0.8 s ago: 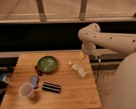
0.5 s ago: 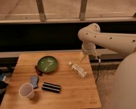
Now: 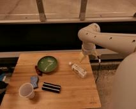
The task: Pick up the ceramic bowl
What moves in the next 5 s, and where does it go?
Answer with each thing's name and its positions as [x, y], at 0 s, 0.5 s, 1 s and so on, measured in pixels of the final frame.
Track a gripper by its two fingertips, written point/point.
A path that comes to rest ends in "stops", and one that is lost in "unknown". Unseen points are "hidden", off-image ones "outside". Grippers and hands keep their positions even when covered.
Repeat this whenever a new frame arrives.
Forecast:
robot's right gripper: [81, 62]/[94, 56] [81, 62]/[94, 56] [81, 62]/[94, 56] [80, 61]/[94, 56] [70, 57]/[82, 50] [59, 57]/[70, 49] [59, 57]/[70, 49] [52, 61]/[62, 54] [51, 63]/[62, 56] [52, 66]/[61, 59] [52, 68]/[61, 62]

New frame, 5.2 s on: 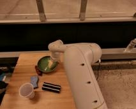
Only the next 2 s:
green ceramic bowl: [48, 64] [46, 65] [48, 68] [49, 65] [49, 59]
robot's right gripper: [51, 68]/[59, 63] [54, 67]/[56, 65] [56, 65]/[56, 65] [56, 59]/[56, 58] [56, 52]/[56, 52]

